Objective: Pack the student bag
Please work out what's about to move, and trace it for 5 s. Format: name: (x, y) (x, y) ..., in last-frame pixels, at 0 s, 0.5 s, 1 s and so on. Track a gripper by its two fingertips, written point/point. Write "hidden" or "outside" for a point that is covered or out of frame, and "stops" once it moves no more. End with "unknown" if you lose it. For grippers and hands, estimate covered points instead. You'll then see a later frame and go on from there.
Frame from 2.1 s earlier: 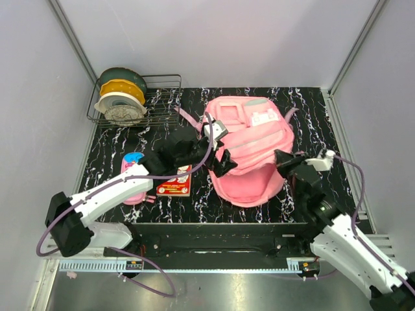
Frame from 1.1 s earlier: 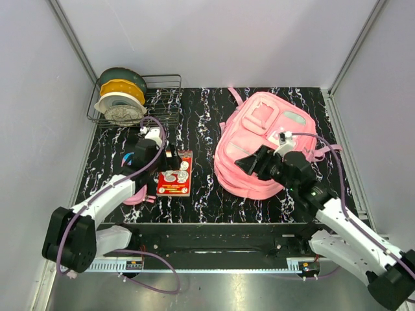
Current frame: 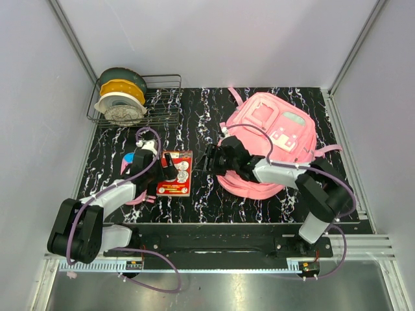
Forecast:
red book: (175, 174) (178, 172) (180, 171) (180, 171) (183, 171) (189, 174) (195, 171) (194, 157) (192, 152) stops
robot's left gripper: (159, 175)/(177, 171) (164, 172)/(181, 168) (166, 170)/(183, 165) (165, 166)/(182, 161) (173, 166)/(184, 163) (169, 170)/(186, 166) (167, 164)/(183, 163) (171, 170)/(183, 168) (175, 166)/(184, 164) (182, 168)/(188, 166) (181, 162)/(187, 160)
robot's right gripper: (195, 168)/(205, 171) (188, 167)/(200, 170) (186, 168)/(198, 171) (185, 166)/(198, 170) (191, 168)/(198, 170) (197, 170)/(197, 170) (203, 170)/(203, 170) (202, 155)/(202, 155) (201, 152)/(201, 152) stops

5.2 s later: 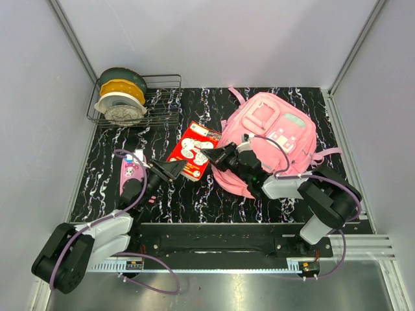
pink backpack: (265, 145) (265, 145) (265, 145) (265, 145) (265, 145) (265, 145) (266, 143) (268, 140) (270, 139) (270, 139) (268, 141)
red book: (194, 151) (195, 150) (189, 158) (186, 156) (186, 160) (185, 161) (186, 156) (195, 153) (211, 166) (228, 168) (243, 153)
robot's left gripper: (182, 161)/(186, 160) (184, 161)/(185, 161) (179, 166)/(181, 166) (175, 164)/(177, 164) (175, 167)/(177, 167) (174, 168)/(176, 167) (175, 168)/(177, 168) (180, 159)/(181, 159) (191, 174)/(192, 174) (213, 174)/(214, 173) (230, 155)/(230, 154)
robot's right gripper: (203, 152)/(203, 152) (205, 151)/(205, 152) (224, 149)/(237, 152) (236, 170)/(245, 166) (227, 181)/(234, 177) (227, 180)/(235, 175) (235, 173)/(235, 173) (249, 141)/(249, 141) (253, 133)/(253, 133) stops

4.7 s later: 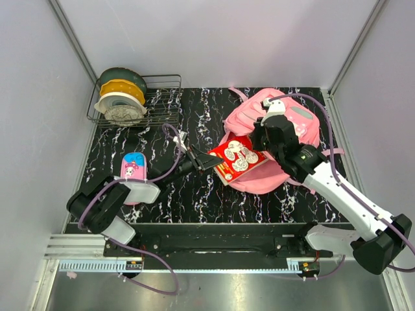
pink backpack: (270, 140) (267, 143) (265, 145) (264, 147) (264, 148) (266, 146) (267, 147) stops
red book: (238, 159) (248, 148) (250, 146) (251, 146) (253, 147) (260, 143) (260, 143) hidden hidden hidden hidden
robot's left gripper: (223, 160)/(223, 159) (237, 151)/(237, 149) (247, 144)/(247, 142) (247, 148)/(254, 140) (240, 160)/(247, 153) (250, 159)/(258, 153) (237, 170)/(247, 167) (201, 152)/(216, 154) (204, 138)/(221, 140) (210, 137)/(224, 138) (212, 138)/(226, 138)
robot's right gripper: (251, 135)/(251, 135) (250, 137)/(250, 137) (245, 141)/(245, 141) (247, 140)/(247, 140) (246, 141)/(246, 141) (250, 138)/(250, 138) (249, 138)/(249, 138) (238, 164)/(248, 164) (261, 169)/(277, 180) (278, 170)/(292, 186) (274, 175)/(285, 193)

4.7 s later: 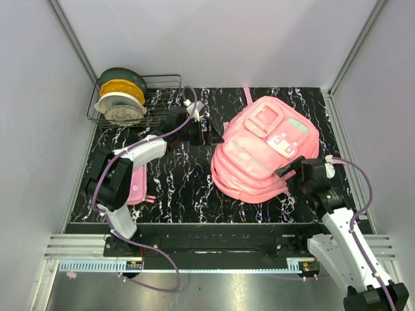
pink backpack: (265, 150) (265, 149) (266, 149) (256, 149) (238, 145) (234, 144) (234, 144) (235, 144) (235, 143) (236, 143) (234, 138)
robot's left gripper: (210, 141)/(224, 140) (215, 143)/(227, 144) (223, 151)/(227, 151) (219, 161)/(220, 161) (230, 177)/(237, 176) (224, 185)/(240, 190) (201, 172)/(219, 174) (208, 163)/(225, 163) (216, 159)/(217, 159) (216, 158)/(218, 157) (218, 152)/(220, 152)
robot's right gripper: (276, 172)/(289, 189) (276, 183)/(286, 201) (275, 176)/(283, 190) (273, 172)/(273, 172) (266, 132)/(273, 137) (274, 122)/(289, 131) (260, 163)/(269, 169) (239, 186)/(247, 189) (224, 185)/(231, 188) (217, 183)/(225, 186) (228, 168)/(235, 171)

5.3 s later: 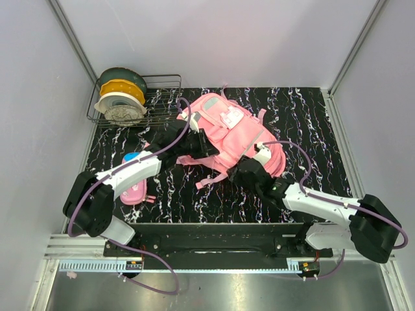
robot's left gripper: (217, 152)/(219, 152) (219, 152)/(221, 152) (219, 149)/(221, 148) (218, 147)/(220, 146) (219, 146)/(221, 145) (218, 145)/(220, 144) (219, 144)/(221, 143) (218, 150)/(220, 149) (217, 153)/(219, 152) (217, 147)/(218, 146) (207, 138)/(208, 137)
robot's right gripper: (229, 170)/(234, 172) (231, 174)/(238, 175) (229, 165)/(238, 167) (234, 162)/(236, 163) (233, 161)/(238, 161) (235, 159)/(236, 159) (236, 158)/(236, 158) (241, 164)/(241, 164) (247, 169)/(247, 169) (256, 173)/(256, 173) (256, 178)/(257, 178)

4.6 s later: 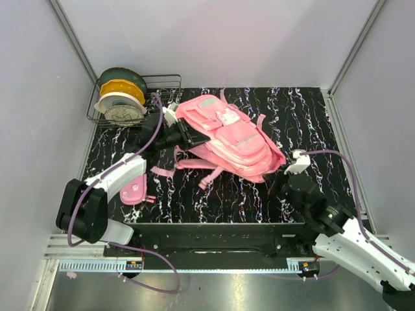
pink backpack: (227, 138) (230, 138) (231, 138) (235, 138) stops
robot's left gripper: (209, 139)/(210, 138) (210, 140)/(211, 139) (219, 148)/(221, 147) (214, 154)/(223, 151) (220, 171)/(233, 169) (227, 169)/(241, 164) (210, 171)/(228, 159) (206, 167)/(220, 150) (211, 162)/(218, 152) (208, 165)/(220, 149) (208, 162)/(220, 146)
robot's right gripper: (264, 175)/(264, 175) (248, 179)/(250, 179) (229, 173)/(238, 172) (250, 156)/(263, 157) (249, 161)/(260, 162) (253, 179)/(265, 180) (254, 178)/(266, 180) (256, 178)/(267, 181) (253, 180)/(265, 182) (248, 168)/(259, 172) (246, 168)/(253, 171)

